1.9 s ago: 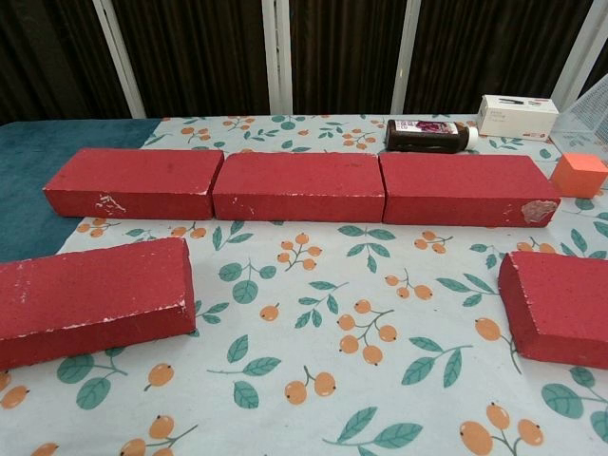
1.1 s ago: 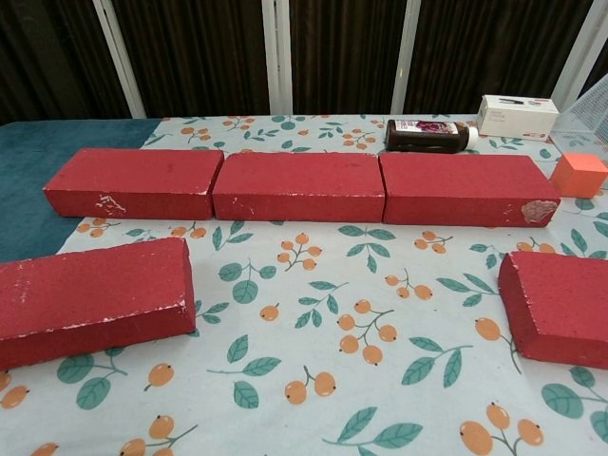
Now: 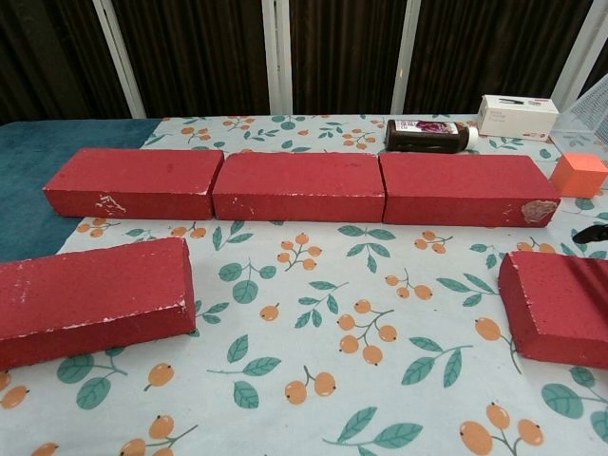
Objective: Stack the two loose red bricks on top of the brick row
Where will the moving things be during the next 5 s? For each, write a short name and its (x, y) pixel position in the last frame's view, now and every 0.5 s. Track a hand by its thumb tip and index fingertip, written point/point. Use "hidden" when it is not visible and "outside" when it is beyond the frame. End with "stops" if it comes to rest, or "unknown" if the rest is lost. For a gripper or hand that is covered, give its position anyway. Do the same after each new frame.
red brick: (604, 310) (604, 308) (606, 307) (606, 309) (600, 277) (544, 156) (434, 95) (404, 123) (396, 143) (398, 150) (402, 154)
right robot hand: (606, 333)/(574, 239) (606, 337)/(556, 242) (606, 344)/(575, 248) (606, 349)/(583, 252) (606, 315)/(579, 223) (547, 191)/(511, 101) (430, 123)/(402, 53) (395, 145)/(381, 87) (388, 166)/(372, 110) (389, 172)/(373, 116) (393, 176)/(378, 121)

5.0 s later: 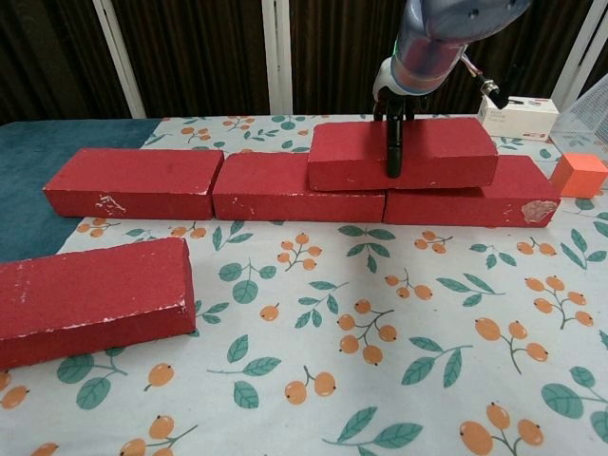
right robot hand: (393, 176)/(378, 121) (396, 179)/(381, 123) (396, 181)/(381, 125) (393, 181)/(378, 124) (392, 178)/(377, 123) (392, 172)/(374, 120) (423, 139)/(391, 66) (573, 114)/(555, 32) outside outside outside

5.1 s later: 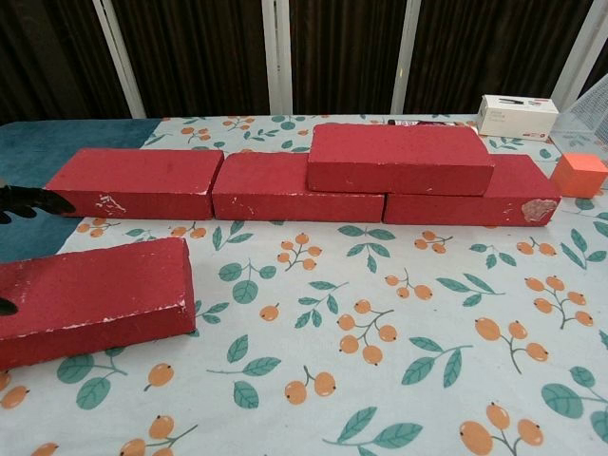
red brick: (65, 304) (65, 304) (65, 304) (62, 294) (70, 242) (109, 151) (162, 96) (188, 123) (196, 141) (203, 143) (208, 141)
left robot hand: (14, 310)/(73, 210) (58, 335)/(108, 237) (62, 340)/(113, 240) (64, 329)/(111, 234) (72, 270)/(119, 189) (104, 168)/(160, 106) (154, 107)/(198, 48) (180, 133)/(220, 80) (187, 149)/(235, 106) (196, 152)/(243, 111) (205, 152)/(248, 107)

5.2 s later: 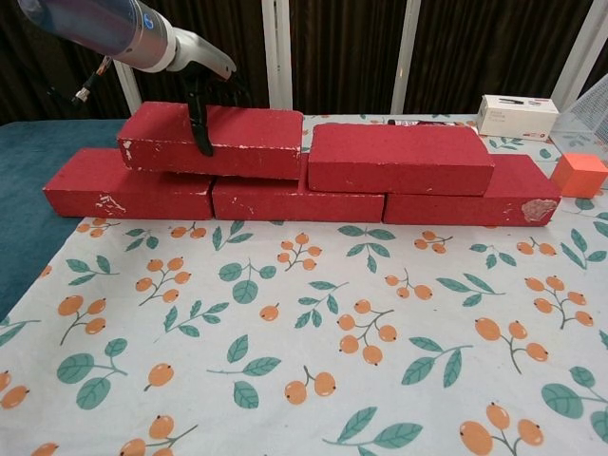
red brick: (211, 141) (212, 146) (219, 147) (220, 150) (220, 153) (223, 155) stops
left robot hand: (209, 154)/(250, 106) (211, 160)/(252, 111) (218, 162)/(257, 115) (219, 164)/(257, 117) (218, 168)/(257, 120) (222, 170)/(259, 122) (223, 172)/(260, 124) (223, 173)/(260, 124) (223, 172)/(261, 123) stops

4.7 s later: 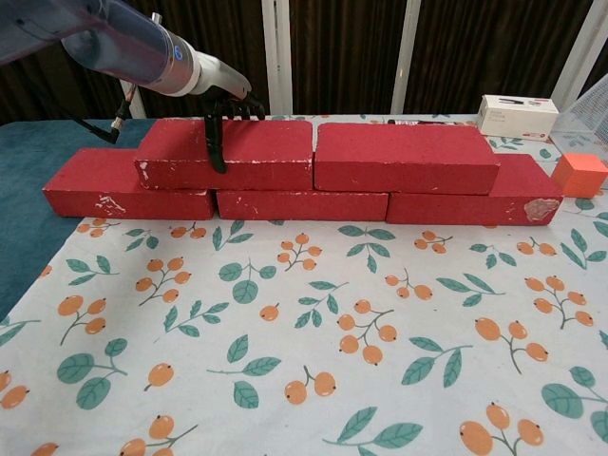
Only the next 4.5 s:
left robot hand: (222, 171)/(262, 120) (224, 171)/(264, 121) (223, 171)/(263, 120) (223, 170)/(263, 119) (224, 170)/(263, 119) (226, 171)/(265, 121) (225, 172)/(264, 123) (220, 162)/(260, 110) (194, 133)/(231, 67) (124, 114)/(157, 38)

